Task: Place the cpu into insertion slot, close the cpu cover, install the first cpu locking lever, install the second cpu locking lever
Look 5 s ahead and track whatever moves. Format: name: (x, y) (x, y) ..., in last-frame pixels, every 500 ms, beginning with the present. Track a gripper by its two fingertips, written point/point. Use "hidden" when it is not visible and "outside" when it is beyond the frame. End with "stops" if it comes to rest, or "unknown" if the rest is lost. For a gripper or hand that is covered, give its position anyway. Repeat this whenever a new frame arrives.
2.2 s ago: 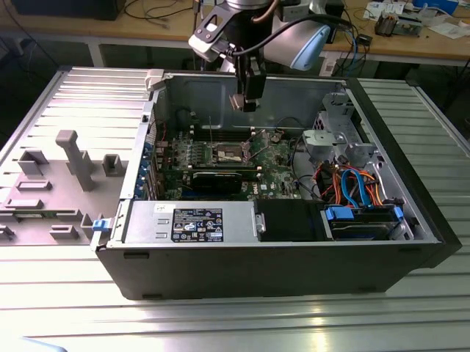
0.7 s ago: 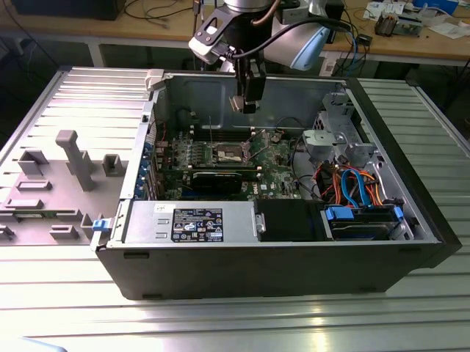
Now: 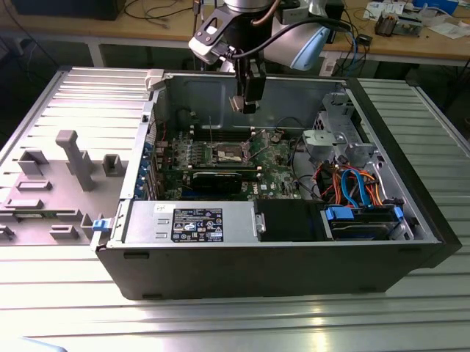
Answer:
gripper: (248, 112)/(243, 98) (248, 113)/(243, 98) (247, 114)/(244, 100) (247, 117)/(244, 102) (246, 120)/(244, 106) stops

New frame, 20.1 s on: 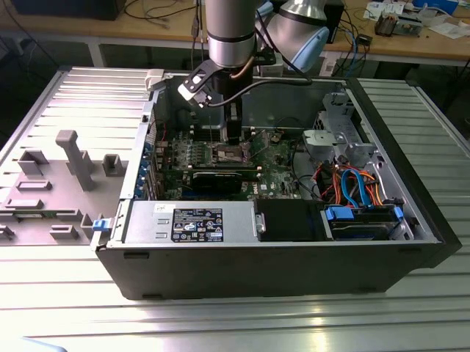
square cpu chip: (233, 135) (233, 138) (233, 139) (233, 139) (233, 139) (232, 141) (232, 143) (231, 145) (231, 147) stops
gripper: (233, 143)/(232, 129) (233, 146)/(232, 132) (233, 146)/(232, 133) (233, 147)/(232, 133) (233, 147)/(232, 133) (233, 149)/(232, 135) (233, 151)/(232, 137) (232, 153)/(231, 139) (231, 156)/(230, 142) (231, 158)/(230, 144) (230, 159)/(229, 145)

